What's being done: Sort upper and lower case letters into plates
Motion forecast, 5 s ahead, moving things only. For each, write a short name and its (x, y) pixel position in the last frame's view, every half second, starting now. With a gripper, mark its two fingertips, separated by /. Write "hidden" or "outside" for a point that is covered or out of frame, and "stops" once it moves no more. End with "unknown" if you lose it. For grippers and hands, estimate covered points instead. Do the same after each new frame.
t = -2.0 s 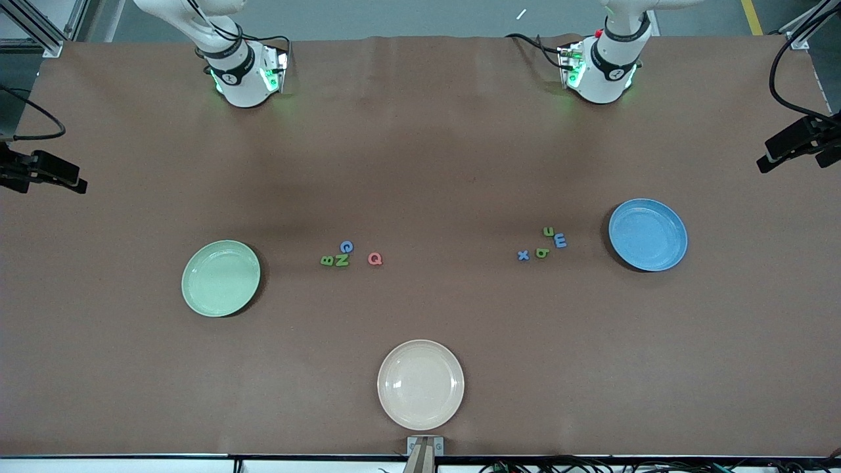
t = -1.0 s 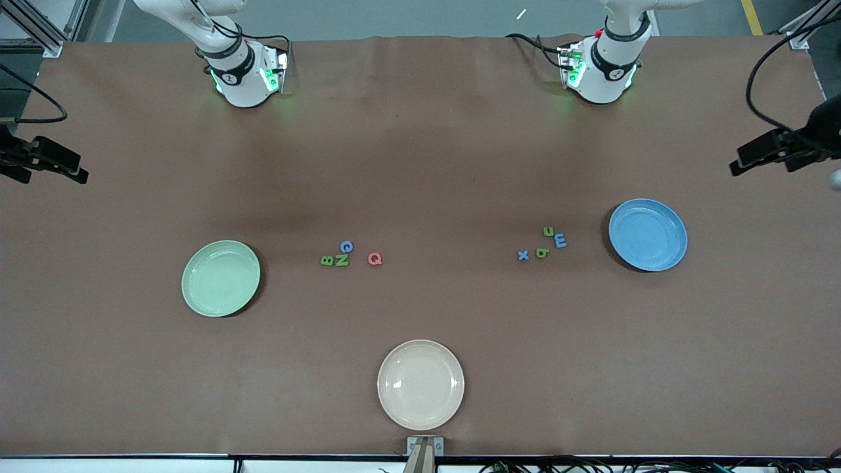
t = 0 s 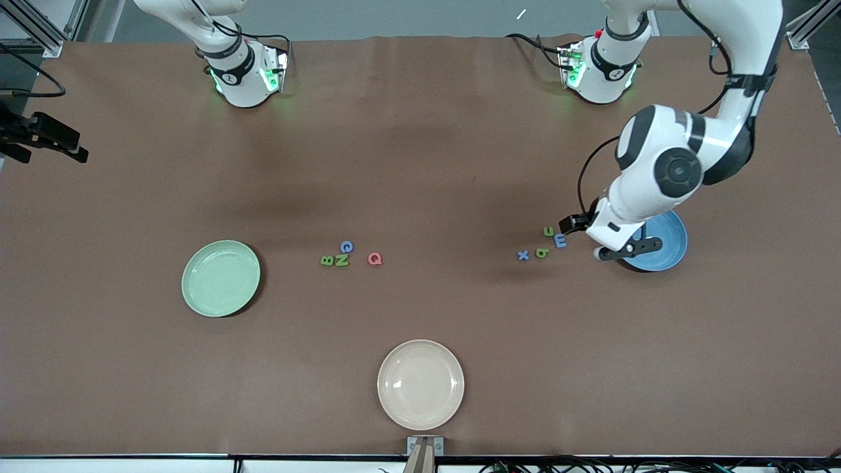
robot's left gripper: (566, 231)/(603, 224) (550, 242)/(584, 234) (543, 249)/(571, 240) (549, 248)/(570, 241) (549, 251)/(570, 244) (549, 257)/(570, 250) (550, 255)/(579, 245) (550, 247)/(576, 238) (552, 245)/(572, 238) (553, 244)/(567, 240) (556, 245)/(565, 242)
robot's right gripper: (34, 160)/(86, 159) (40, 157)/(91, 156) (41, 157)/(92, 156) (41, 157)/(92, 156) (42, 158)/(94, 156) (43, 158)/(94, 156) (41, 158)/(93, 157) (47, 184)/(97, 183) (72, 243)/(116, 247) (128, 241)/(158, 265) (218, 227)/(231, 262)

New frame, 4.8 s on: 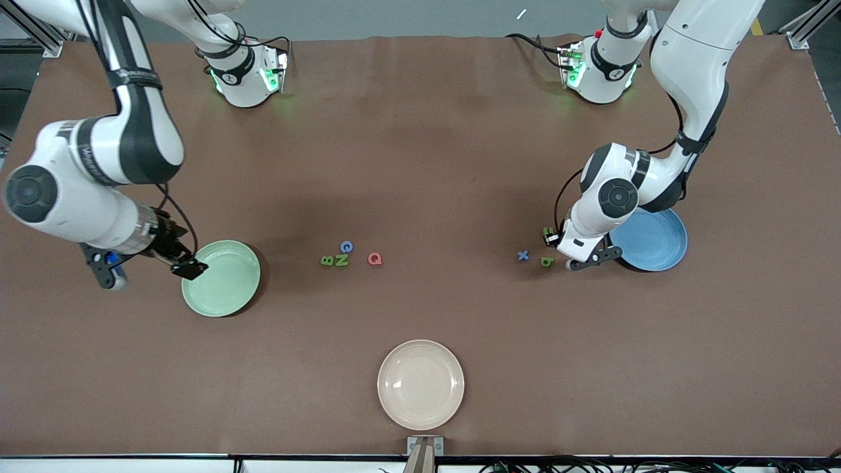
green letter B: (327, 260) (327, 260) (327, 260) (327, 260) (327, 260) (329, 261) (330, 261) (307, 263) (249, 261) (231, 266) (231, 267)
blue letter m: hidden (561, 242) hidden hidden hidden hidden hidden (658, 240) stops
robot's left gripper: (554, 244)/(563, 241) (566, 243)/(575, 240) (613, 234)/(624, 234) (636, 232)/(647, 232) (650, 237)/(660, 237) (655, 240)/(665, 240) (645, 242)/(667, 244) (609, 238)/(646, 240) (566, 234)/(600, 229) (536, 232)/(567, 226) (535, 231)/(559, 228)
robot's right gripper: (184, 236)/(203, 268) (246, 215)/(255, 251) (269, 224)/(271, 261) (294, 237)/(294, 272) (322, 237)/(324, 269) (325, 244)/(327, 270) (327, 257)/(328, 269) (309, 259)/(311, 268) (245, 260)/(249, 269) (225, 264)/(227, 273) (231, 267)/(234, 275)

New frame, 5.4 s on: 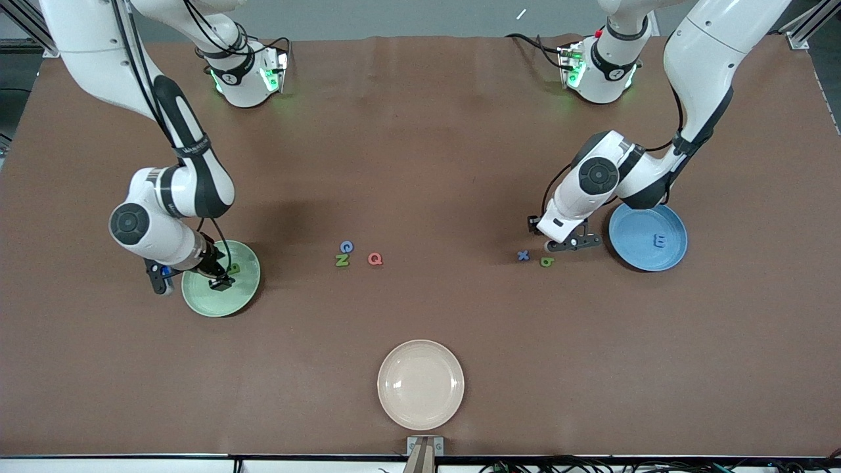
green letter N: (342, 260) (342, 260) (342, 260) (342, 260) (342, 260) (344, 260) (346, 260) (347, 260) (348, 262) (338, 269) (292, 274)
blue letter G: (347, 246) (347, 246) (347, 246) (347, 246) (347, 246) (347, 246) (347, 247) hidden hidden (326, 242) (321, 239)
robot's left gripper: (535, 231)/(556, 228) (538, 232)/(554, 229) (542, 232)/(551, 230) (559, 238)/(569, 236) (599, 233)/(609, 232) (635, 228)/(644, 228) (640, 219)/(649, 220) (637, 220)/(648, 220) (620, 225)/(654, 229) (583, 238)/(619, 244) (540, 242)/(574, 244)
robot's right gripper: (223, 258)/(232, 281) (242, 245)/(254, 280) (296, 246)/(309, 278) (322, 247)/(332, 273) (329, 251)/(338, 277) (334, 253)/(342, 278) (339, 250)/(347, 275) (340, 253)/(347, 273) (343, 261)/(346, 272) (339, 263)/(343, 274) (293, 274)/(297, 285)

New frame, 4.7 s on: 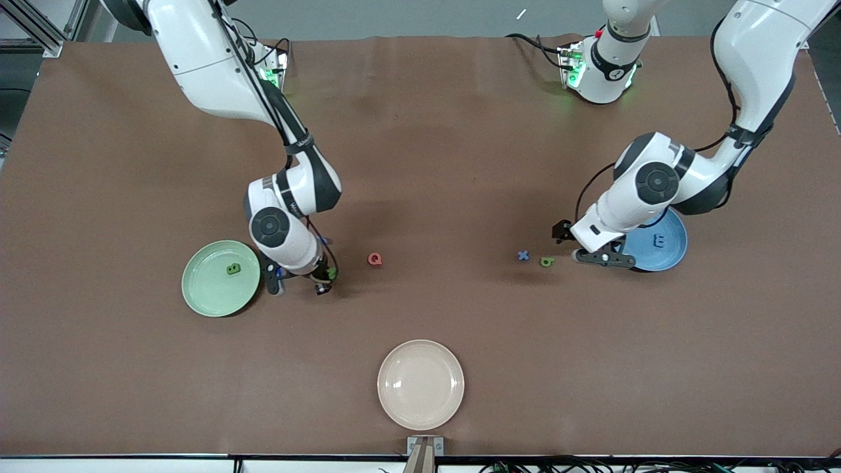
green letter N: (331, 273) (265, 275) (237, 276) stops
robot's left gripper: (557, 241)/(592, 246) (540, 247)/(573, 249) (536, 255)/(565, 256) (535, 258)/(559, 258) (538, 260)/(557, 260) (542, 264)/(556, 263) (543, 265)/(555, 264) (559, 265)/(572, 264) (602, 249)/(616, 249) (637, 236)/(650, 237) (635, 241)/(648, 243)
robot's right gripper: (326, 271)/(329, 282) (263, 272)/(267, 283) (233, 274)/(237, 285) (237, 279)/(241, 290) (232, 270)/(241, 293) (223, 244)/(239, 279) (277, 232)/(286, 268) (300, 225)/(300, 260) (311, 222)/(309, 255) (317, 221)/(315, 252) (319, 226)/(318, 248)

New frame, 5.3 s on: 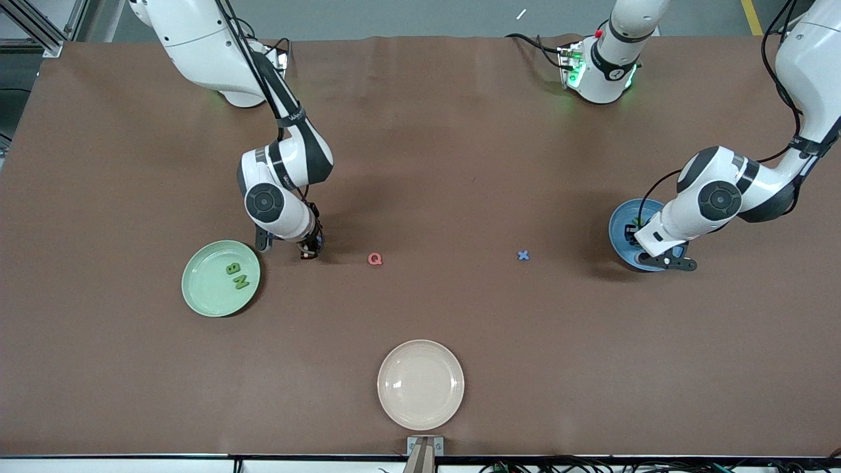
blue letter G: (318, 239) (318, 239) hidden hidden (205, 265) (208, 267) hidden hidden (205, 273) stops
robot's left gripper: (633, 242)/(646, 244) (630, 242)/(658, 247) (625, 223)/(662, 229) (578, 223)/(615, 224) (526, 242)/(561, 238) (506, 255)/(537, 250) (510, 257)/(532, 253) (513, 257)/(528, 254) (515, 257)/(525, 255) (530, 259)/(540, 257) (592, 231)/(603, 230)
robot's right gripper: (320, 227)/(320, 247) (320, 237)/(320, 241) (290, 256)/(290, 260) (241, 263)/(242, 266) (206, 268)/(208, 272) (211, 271)/(212, 274) (211, 256)/(219, 280) (208, 264)/(216, 286) (206, 285)/(206, 286) (210, 282)/(210, 283) (212, 276)/(212, 276)

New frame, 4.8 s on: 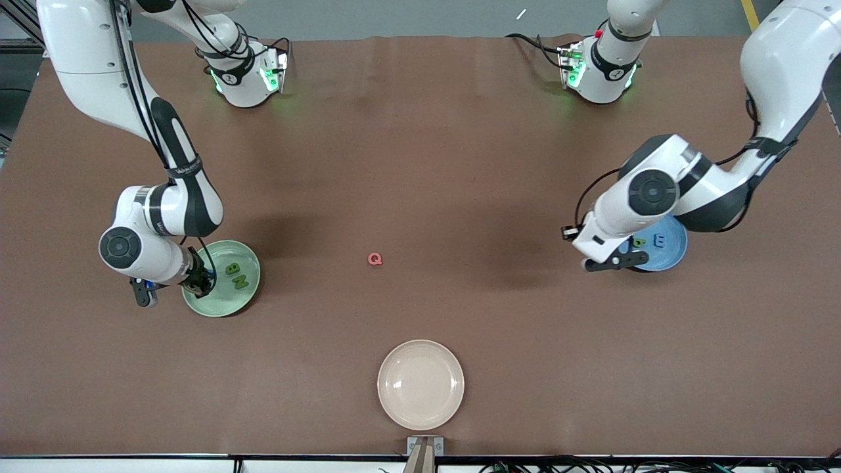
robot's left gripper: (575, 238)/(586, 237) (629, 222)/(639, 221) (644, 226)/(655, 227) (649, 228)/(660, 229) (650, 227)/(660, 228) (644, 228)/(673, 231) (646, 233)/(682, 235) (644, 232)/(679, 234) (640, 221)/(674, 226) (631, 215)/(668, 219) (676, 212)/(718, 213)
robot's right gripper: (211, 278)/(211, 278) (214, 268)/(214, 268) (211, 263)/(211, 263) (204, 263)/(204, 263) (228, 263)/(232, 273) (283, 251)/(289, 281) (327, 243)/(329, 277) (363, 242)/(363, 275) (371, 242)/(372, 273) (378, 247)/(379, 267) (368, 259)/(368, 271)

